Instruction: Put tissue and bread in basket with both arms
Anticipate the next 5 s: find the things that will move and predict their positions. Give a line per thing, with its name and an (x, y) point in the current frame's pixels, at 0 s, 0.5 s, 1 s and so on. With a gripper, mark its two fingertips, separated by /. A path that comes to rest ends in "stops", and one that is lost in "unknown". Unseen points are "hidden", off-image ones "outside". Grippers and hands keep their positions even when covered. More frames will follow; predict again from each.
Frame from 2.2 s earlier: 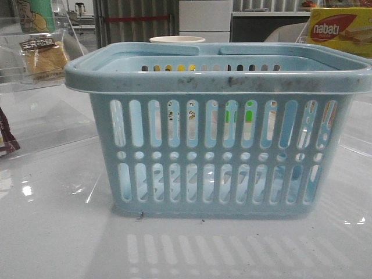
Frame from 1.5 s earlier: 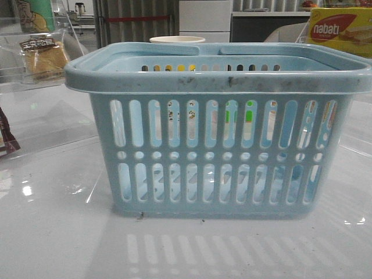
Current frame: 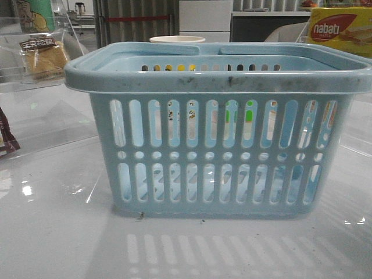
black tissue pack: hidden hidden hidden hidden hidden hidden hidden (331, 7) (265, 36) (247, 113) (234, 182)
right gripper: outside outside outside outside outside outside outside outside outside (249, 51)/(288, 45) (255, 24)/(303, 19)

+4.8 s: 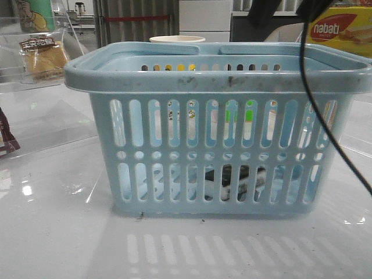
bread in clear wrapper: (44, 57) (44, 57) (44, 57) (44, 57) (44, 57) (44, 57) (42, 56) (39, 12) (109, 14) (198, 30) (193, 71)
left gripper: outside outside outside (12, 43)/(0, 47) (35, 44)/(25, 55) (58, 44)/(49, 64) (51, 33)/(36, 58) outside outside (187, 14)/(176, 14) outside

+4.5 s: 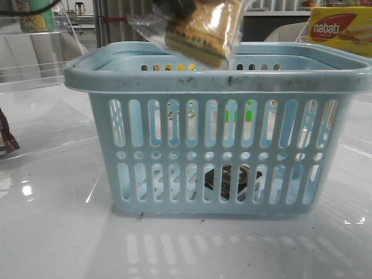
bread in clear wrapper: (199, 30) (193, 71) (188, 112) (183, 153) stops

